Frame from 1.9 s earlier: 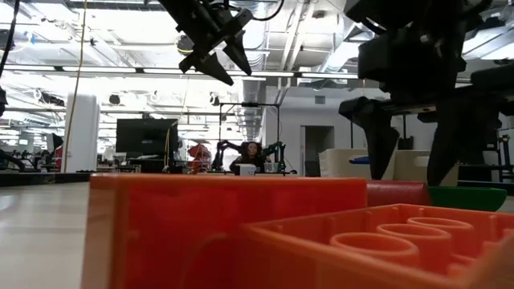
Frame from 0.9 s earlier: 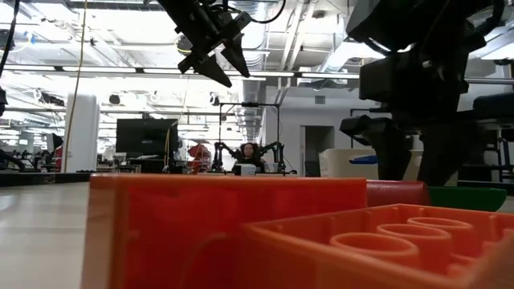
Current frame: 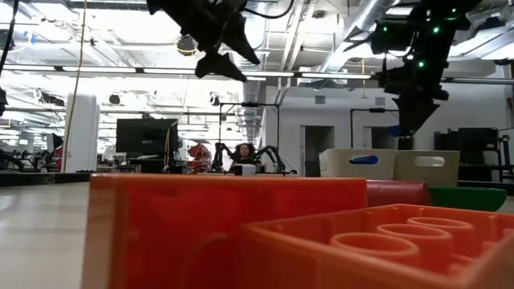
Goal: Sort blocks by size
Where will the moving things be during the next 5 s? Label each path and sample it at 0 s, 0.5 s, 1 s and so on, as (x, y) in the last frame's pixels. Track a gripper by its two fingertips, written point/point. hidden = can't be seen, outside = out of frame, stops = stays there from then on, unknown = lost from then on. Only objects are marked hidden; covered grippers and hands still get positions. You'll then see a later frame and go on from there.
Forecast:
small blue block: (399, 131) (406, 144) hidden hidden hidden hidden hidden hidden hidden hidden hidden
green curved block: (466, 199) (466, 199) (466, 199) (466, 199) (466, 199) (466, 199) (466, 199) (466, 199) (456, 191) (429, 150) (410, 119)
robot's left gripper: (247, 80)/(258, 65) (240, 88)/(249, 75) (244, 83)/(251, 71) (235, 89)/(247, 81) (236, 90)/(244, 81) (238, 89)/(243, 79) (239, 88)/(242, 78) (239, 88)/(242, 79) (238, 89)/(241, 80) (241, 87)/(247, 76) (252, 74)/(264, 60)
robot's right gripper: (403, 136)/(410, 135) (403, 141)/(415, 143) (396, 78)/(381, 98) (466, 113)/(437, 138) (419, 131)/(412, 150) (444, 161)/(441, 169) (462, 166)/(452, 172) (473, 208)/(461, 205) (457, 209)/(453, 207) (432, 156)/(433, 157) (403, 118)/(408, 121)

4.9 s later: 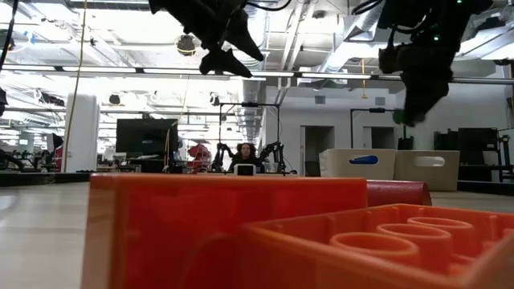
green curved block: (408, 116) (418, 128) hidden hidden hidden hidden hidden hidden hidden hidden hidden
robot's left gripper: (252, 76)/(261, 62) (254, 74)/(268, 60) (259, 79)/(274, 64) (241, 96)/(257, 86) (244, 99)/(256, 88) (237, 105)/(244, 94) (232, 108)/(237, 97) (232, 106)/(235, 95) (231, 106)/(234, 95) (228, 101)/(230, 91) (226, 99)/(228, 90)
robot's right gripper: (407, 123)/(411, 126) (418, 134)/(424, 134) (402, 133)/(409, 138) (437, 80)/(410, 99) (423, 120)/(392, 139) (379, 143)/(354, 157) (379, 162)/(371, 176) (399, 174)/(399, 183) (388, 191)/(395, 195) (354, 192)/(376, 196) (350, 190)/(388, 197)

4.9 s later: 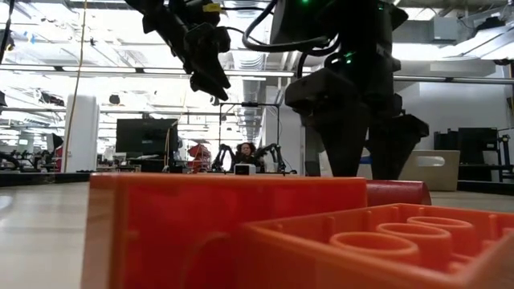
small yellow block: hidden hidden hidden (384, 116) (405, 124) hidden hidden hidden hidden hidden hidden
robot's left gripper: (226, 99)/(228, 89) (227, 99)/(228, 90) (224, 101)/(226, 91) (218, 105)/(221, 95) (222, 103)/(230, 90) (252, 74)/(260, 56) (235, 83)/(246, 67) (253, 110)/(253, 87) (289, 102)/(262, 89) (322, 152)/(296, 147) (329, 189)/(296, 200)
robot's right gripper: (348, 190)/(386, 197) (365, 201)/(402, 206) (374, 204)/(391, 206) (383, 147)/(391, 146) (415, 122)/(420, 122) (416, 138)/(423, 137) (375, 95)/(367, 103) (395, 84)/(391, 94) (430, 83)/(436, 89) (442, 83)/(454, 90) (443, 86)/(455, 92)

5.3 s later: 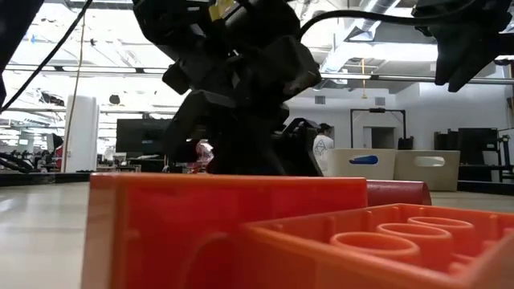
long blue block: hidden hidden (337, 121) (327, 70) (325, 56) (326, 50) (330, 54) (339, 72) (357, 116) (367, 154) (364, 160)
robot's left gripper: (326, 207)/(302, 217) (332, 206)/(324, 210) (321, 127)/(325, 121) (311, 72)/(317, 71) (306, 63)/(311, 67) (312, 52)/(318, 56) (315, 52)/(320, 55) (301, 73)/(313, 73) (276, 110)/(294, 96) (257, 113)/(280, 91) (194, 126)/(222, 103)
robot's right gripper: (441, 85)/(454, 91) (441, 85)/(453, 91) (427, 69)/(437, 79) (355, 40)/(359, 61) (329, 33)/(334, 67) (305, 36)/(311, 68) (306, 49)/(310, 68) (313, 65)/(315, 75) (348, 111)/(353, 116) (349, 135)/(356, 140) (346, 94)/(351, 102)

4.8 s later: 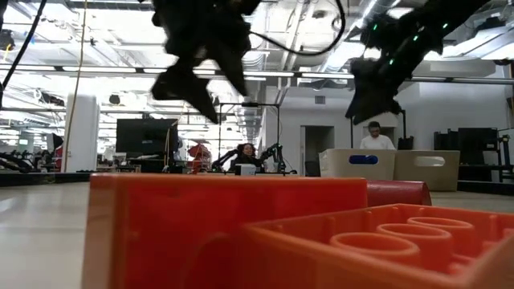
tan wooden block: hidden hidden hidden hidden hidden hidden hidden hidden hidden (234, 110) (263, 69)
robot's left gripper: (221, 123)/(244, 100) (164, 134)/(190, 123) (188, 133)/(215, 117) (192, 156)/(218, 146) (184, 187)/(209, 181) (170, 188)/(185, 192) (159, 153)/(176, 155) (142, 183)/(157, 186) (146, 196)/(152, 197) (228, 121)/(232, 117) (271, 71)/(273, 64)
robot's right gripper: (346, 118)/(352, 125) (346, 76)/(351, 86) (344, 75)/(348, 83) (345, 75)/(349, 84) (345, 75)/(349, 84) (345, 75)/(349, 84) (345, 75)/(349, 84) (343, 73)/(347, 81) (343, 73)/(347, 82) (344, 68)/(348, 83) (293, 27)/(294, 54)

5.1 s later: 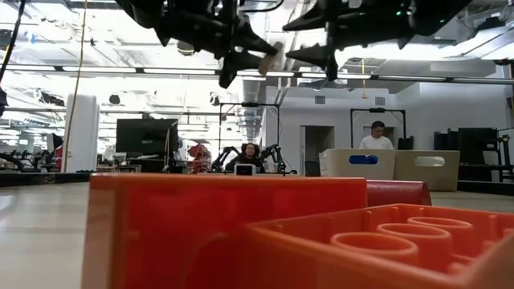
tan wooden block: (270, 59) (279, 43) (281, 34) (301, 65) (322, 96) (342, 127) (346, 132) hidden hidden hidden hidden
robot's left gripper: (274, 66)/(275, 58) (284, 49)/(286, 40) (287, 39)/(288, 31) (279, 62)/(285, 42) (252, 101)/(267, 78) (250, 98)/(265, 75) (252, 95)/(267, 69) (226, 101)/(217, 81) (276, 115)/(248, 96) (274, 183)/(221, 180) (252, 208)/(205, 219)
robot's right gripper: (286, 26)/(288, 52) (274, 17)/(276, 43) (273, 9)/(273, 30) (274, 24)/(274, 37) (306, 105)/(311, 112) (328, 122)/(334, 125) (338, 128)/(346, 129) (339, 109)/(346, 115) (376, 63)/(380, 74) (390, 62)/(394, 71) (390, 61)/(393, 71)

